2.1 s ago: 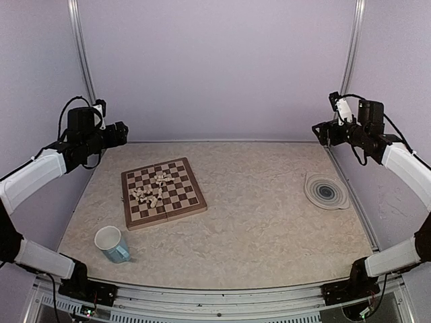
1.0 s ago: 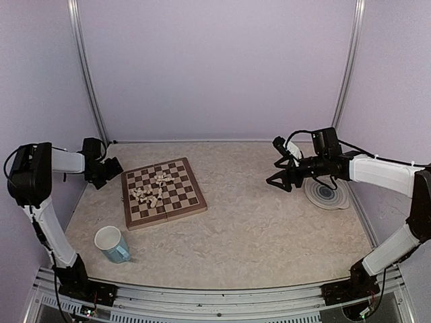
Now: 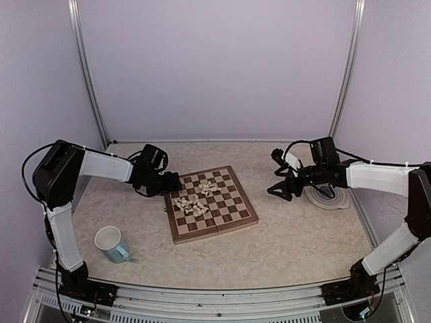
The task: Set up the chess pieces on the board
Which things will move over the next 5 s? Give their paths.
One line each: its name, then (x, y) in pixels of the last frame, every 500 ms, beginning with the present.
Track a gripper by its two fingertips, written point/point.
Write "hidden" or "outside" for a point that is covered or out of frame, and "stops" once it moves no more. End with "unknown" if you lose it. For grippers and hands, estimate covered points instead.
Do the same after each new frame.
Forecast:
wooden chessboard: (209, 204) (228, 209) (228, 209) (226, 209) (224, 212) (231, 216) (238, 221) stops
white pawn: (193, 200) (212, 207) (212, 207) (212, 207) (217, 213) (234, 219) (239, 222) stops
tall white chess piece: (198, 201) (217, 207) (217, 207) (216, 206) (227, 213) (246, 216) (250, 218) stops
white chess piece: (203, 209) (223, 213) (223, 213) (223, 213) (231, 219) (250, 222) (256, 222) stops
robot's left gripper: (163, 192)/(181, 187) (175, 193)/(196, 189) (176, 163)/(195, 160) (183, 183)/(200, 183) (180, 201)/(198, 202) (186, 225)/(206, 230) (191, 240)/(212, 248) (189, 228)/(211, 237) (183, 178)/(203, 182) (193, 183)/(212, 185) (180, 181)/(199, 181)
robot's right gripper: (268, 191)/(276, 174) (276, 206)/(282, 186) (277, 224)/(281, 203) (277, 225)/(281, 207) (275, 215)/(282, 197) (275, 214)/(282, 196) (277, 215)/(284, 198) (279, 220)/(285, 203) (282, 185)/(288, 165) (248, 205)/(248, 194) (239, 221)/(238, 213)

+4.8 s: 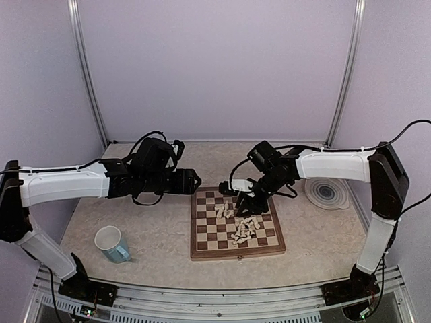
white pawn: (238, 222) (238, 222) (236, 222) (216, 229) (205, 233) (201, 236) stops
robot's left gripper: (181, 182)/(200, 182) (180, 181)/(199, 181) (179, 185)/(197, 185) (164, 176)/(183, 174) (162, 178)/(180, 176) (161, 181)/(179, 179) (162, 181)/(181, 180) (194, 190)/(213, 196) (195, 190)/(213, 195) (187, 190)/(206, 194) (191, 194)/(205, 197)
robot's right gripper: (238, 216)/(237, 208) (237, 222)/(236, 215) (236, 220)/(236, 219) (214, 226)/(213, 223) (203, 234)/(202, 232) (201, 236)/(201, 234) (203, 231)/(200, 220) (257, 228)/(256, 218) (251, 248)/(246, 227) (241, 237)/(238, 218) (241, 227)/(241, 210)

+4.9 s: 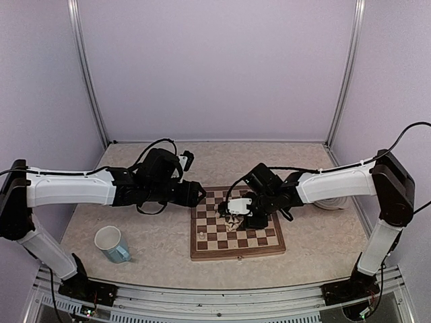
robot's left gripper: (188, 191)/(205, 194) (198, 198)/(210, 201) (199, 198)/(212, 201) (202, 199)/(214, 201) (231, 203)/(240, 204) (234, 210)/(243, 211) (233, 216)/(243, 218) (226, 206)/(238, 207) (225, 200)/(238, 200) (226, 198)/(236, 198) (227, 202)/(237, 202)
robot's right gripper: (241, 227)/(241, 210) (243, 221)/(243, 206) (244, 230)/(242, 221) (242, 228)/(241, 219) (261, 203)/(262, 192) (265, 206)/(265, 195) (265, 206)/(265, 195) (262, 217)/(263, 207) (258, 219)/(258, 211) (253, 217)/(254, 209) (252, 216)/(253, 207)

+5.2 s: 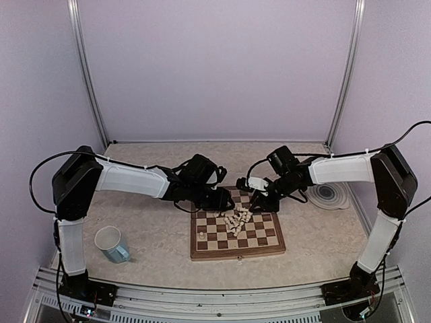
tall white chess piece: (244, 211) (249, 213) (256, 217) (254, 199) (253, 192) (253, 196) (258, 210) hidden hidden (260, 209) (250, 203)
white chess piece: (248, 217) (254, 219) (258, 217) (258, 200) (261, 198) (269, 207) hidden hidden hidden hidden (299, 215)
robot's left gripper: (224, 206)/(234, 206) (224, 204)/(234, 204) (225, 204)/(235, 203) (225, 203)/(235, 203) (237, 195)/(247, 197) (237, 197)/(247, 201) (227, 191)/(238, 193) (226, 191)/(237, 194) (226, 191)/(236, 193) (225, 191)/(236, 193) (226, 197)/(235, 196)
robot's right gripper: (250, 211)/(251, 203) (247, 214)/(248, 206) (248, 212)/(248, 210) (243, 191)/(243, 189) (241, 183)/(241, 181) (243, 188)/(243, 186) (251, 210)/(252, 208) (254, 210)/(258, 204) (258, 213)/(262, 206) (264, 213)/(265, 210) (253, 211)/(254, 208)

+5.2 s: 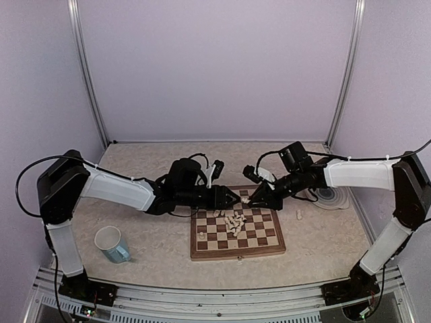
tall white chess piece: (246, 201) (246, 206) (248, 208) (252, 221) (241, 231) (238, 233) (236, 235) hidden hidden hidden (241, 239)
white chess piece: (299, 215) (312, 215) (323, 215) (330, 215) (331, 215) (329, 214) (325, 212) (319, 210) (318, 210) (317, 210) (316, 208)
robot's left gripper: (232, 201)/(240, 200) (240, 204)/(245, 203) (241, 204)/(244, 204) (247, 218)/(250, 219) (236, 224)/(238, 226) (231, 228)/(234, 230) (235, 228)/(238, 231) (231, 237)/(234, 240) (235, 236)/(237, 240) (241, 236)/(244, 240) (239, 233)/(248, 246)
robot's right gripper: (249, 205)/(249, 202) (246, 208)/(246, 205) (258, 196)/(260, 187) (329, 198)/(332, 194) (332, 219)/(338, 214) (328, 217)/(332, 214) (325, 214)/(328, 213) (320, 212)/(322, 210) stops

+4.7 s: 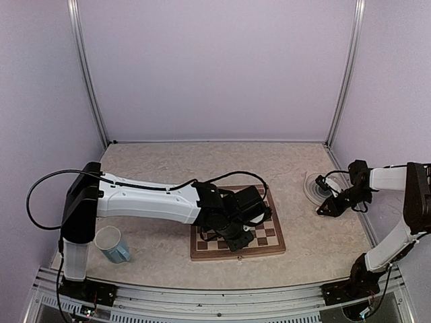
white chess piece: (317, 210) (315, 206) (274, 187) hidden hidden hidden (244, 178) (244, 171) (244, 165) (244, 165) (255, 201)
robot's left gripper: (239, 234)/(245, 243) (240, 220)/(251, 234) (241, 176)/(254, 179) (251, 192)/(260, 192) (248, 193)/(255, 193) (252, 194)/(255, 193) (241, 192)/(242, 191) (238, 165)/(238, 163) (239, 166)/(238, 164) (240, 170)/(239, 164) (206, 152)/(215, 147)
robot's right gripper: (318, 212)/(320, 211) (315, 208)/(317, 207) (276, 191)/(276, 187) (257, 198)/(257, 194) (256, 197)/(256, 193) (256, 197)/(255, 193) (269, 169)/(269, 160) (263, 171)/(259, 162) (249, 165)/(247, 160) (248, 164)/(247, 162) (259, 195)/(259, 193)

